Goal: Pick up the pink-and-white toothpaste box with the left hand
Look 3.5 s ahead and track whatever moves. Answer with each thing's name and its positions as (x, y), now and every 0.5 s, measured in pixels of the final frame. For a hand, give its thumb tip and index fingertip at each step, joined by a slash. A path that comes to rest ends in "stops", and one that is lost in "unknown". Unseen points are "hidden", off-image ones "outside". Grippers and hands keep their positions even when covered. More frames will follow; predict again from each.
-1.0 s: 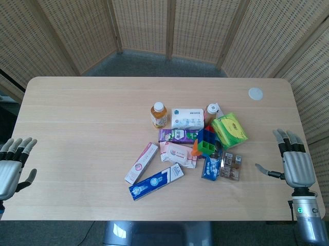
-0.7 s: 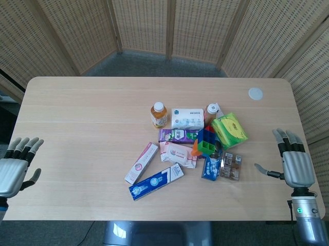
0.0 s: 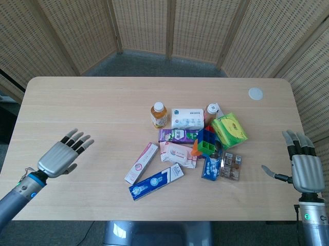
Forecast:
pink-and-white toothpaste box: (141, 163) (141, 163) (141, 163) (142, 164) (136, 163) (119, 160) (106, 149) (98, 127)
left robot hand: (76, 165)/(93, 141) (104, 166)/(128, 145) (125, 165)/(148, 150) (134, 166)/(156, 155) (131, 165)/(149, 158) (115, 162)/(128, 154) (100, 153)/(110, 140) (89, 134)/(93, 117)
right robot hand: (262, 166)/(283, 132) (270, 168)/(295, 134) (275, 168)/(301, 134) (281, 169)/(309, 136) (282, 170)/(311, 137) (278, 168)/(305, 135) (273, 168)/(299, 134) (269, 169)/(293, 135)

